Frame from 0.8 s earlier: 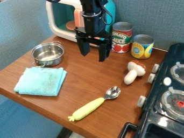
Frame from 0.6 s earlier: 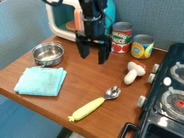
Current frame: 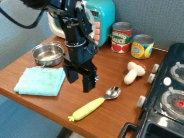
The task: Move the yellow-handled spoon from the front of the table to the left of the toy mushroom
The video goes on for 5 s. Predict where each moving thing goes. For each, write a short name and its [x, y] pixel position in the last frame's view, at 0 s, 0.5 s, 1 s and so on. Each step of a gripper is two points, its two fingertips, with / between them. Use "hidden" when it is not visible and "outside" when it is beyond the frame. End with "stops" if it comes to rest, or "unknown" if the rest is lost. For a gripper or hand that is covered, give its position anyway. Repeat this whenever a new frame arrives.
yellow-handled spoon: [95, 104] [95, 104] [95, 104] [95, 104] [99, 98] [106, 83] [112, 71] [114, 66] stops
black robot gripper: [71, 83]/[86, 92] [75, 97]/[89, 109] [77, 106]/[90, 120] [78, 111]/[89, 122] [85, 107]/[93, 114] [93, 92]/[102, 98] [100, 81]/[109, 85] [104, 75]/[113, 78] [106, 74]/[114, 77] [93, 68]/[106, 73] [79, 63]/[98, 69]

